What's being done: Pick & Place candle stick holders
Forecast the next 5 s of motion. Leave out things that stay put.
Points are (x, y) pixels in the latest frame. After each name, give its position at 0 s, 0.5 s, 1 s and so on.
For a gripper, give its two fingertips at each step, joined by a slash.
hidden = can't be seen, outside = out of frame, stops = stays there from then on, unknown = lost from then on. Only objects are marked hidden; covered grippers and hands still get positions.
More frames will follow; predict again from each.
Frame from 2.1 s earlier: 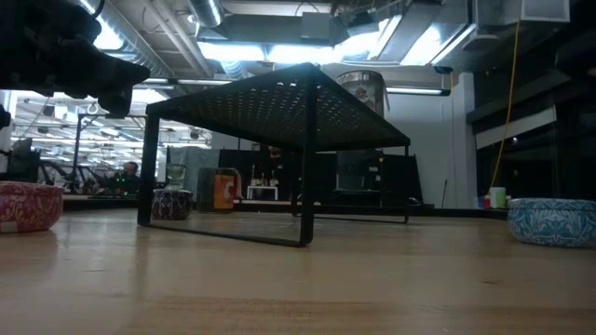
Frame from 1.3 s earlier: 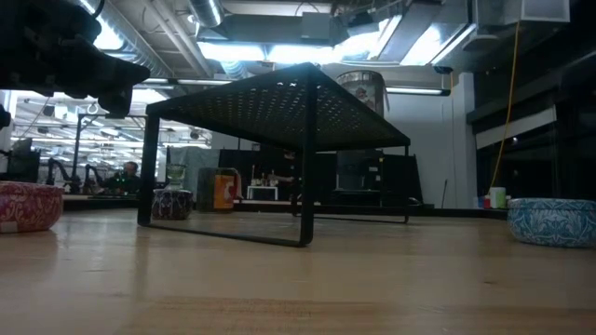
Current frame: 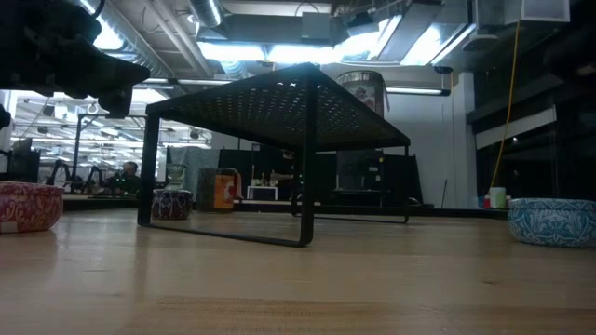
ribbed clear glass candle holder: hidden (590, 106) (474, 68) (392, 62) (360, 75) (352, 81) (350, 82) stops
robot's right gripper: outside outside/(589, 34) outside/(447, 23) (362, 20)/(368, 38) (340, 48)/(349, 62) (337, 53)/(347, 66) (336, 54)/(346, 67) (335, 53)/(346, 67) (333, 52)/(348, 70) (337, 19)/(352, 46) outside/(400, 17)

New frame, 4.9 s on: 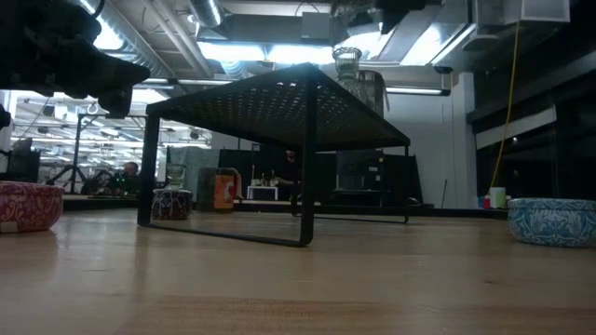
robot's right gripper: outside/(389, 24) outside/(453, 16) (536, 23)/(510, 48) (545, 44)/(517, 67) (562, 61)/(532, 88) (557, 66)/(524, 96) (563, 61)/(517, 95) (586, 110)/(519, 137) (588, 171)/(516, 178) (585, 199)/(512, 199) outside/(523, 221)

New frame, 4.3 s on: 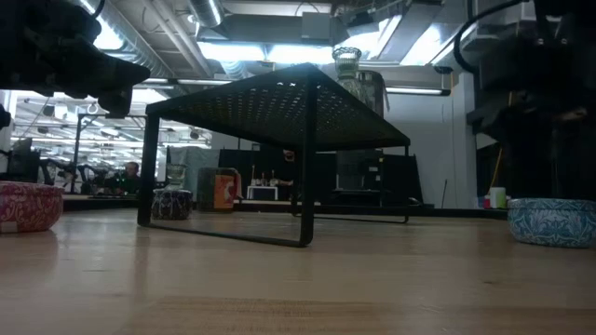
blue patterned round tin: (554, 222) (554, 222) (554, 222) (553, 222) (549, 220) (520, 132) (465, 82) (403, 42) (346, 17) (309, 50) (301, 57)
robot's right gripper: (590, 191)/(514, 193) outside/(520, 213) (592, 224)/(516, 217) (583, 223)/(518, 217) (572, 215)/(518, 212) (539, 118)/(493, 136) (490, 37)/(452, 69) outside/(391, 14) outside/(329, 28) (295, 43)/(297, 68) (293, 49)/(296, 73)

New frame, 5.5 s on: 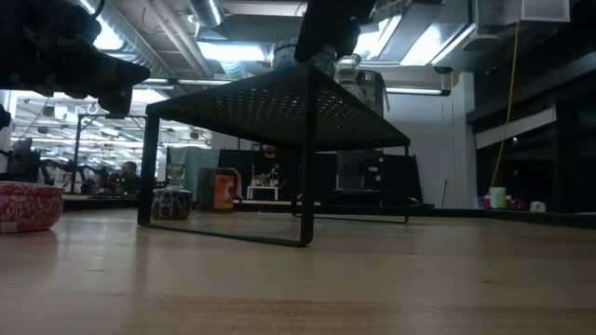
robot's right gripper: (295, 51)/(300, 75) (294, 54)/(299, 77) (292, 51)/(299, 77) (292, 25)/(298, 58) outside/(310, 19) (349, 35)/(350, 43) (384, 69)/(384, 73) (393, 54)/(392, 58) (427, 76)/(425, 80) (453, 102)/(450, 104) (460, 91)/(457, 94)

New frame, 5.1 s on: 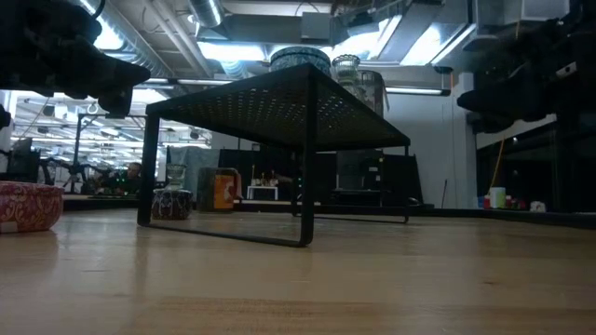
robot's left gripper: (146, 73)/(146, 73) (146, 73)/(146, 73) (146, 73)/(146, 73) (146, 73)/(146, 73) (146, 73)/(146, 73) (146, 74)/(146, 73) (146, 73)/(146, 73) (146, 73)/(146, 73) (146, 73)/(146, 73) (146, 73)/(146, 73) (145, 35)/(145, 35)
robot's right gripper: (462, 92)/(458, 95) (473, 97)/(469, 99) (476, 87)/(471, 91) (478, 75)/(474, 79) (479, 68)/(475, 72) stops

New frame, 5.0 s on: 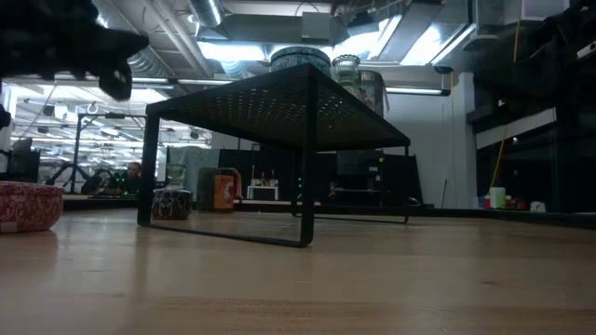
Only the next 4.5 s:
robot's left gripper: (145, 35)/(145, 35) outside outside (230, 23)/(230, 23) (235, 60)/(235, 59) (235, 69)/(240, 65) (226, 81)/(240, 75) (203, 95)/(225, 91) (200, 98)/(220, 95) (211, 109)/(230, 100)

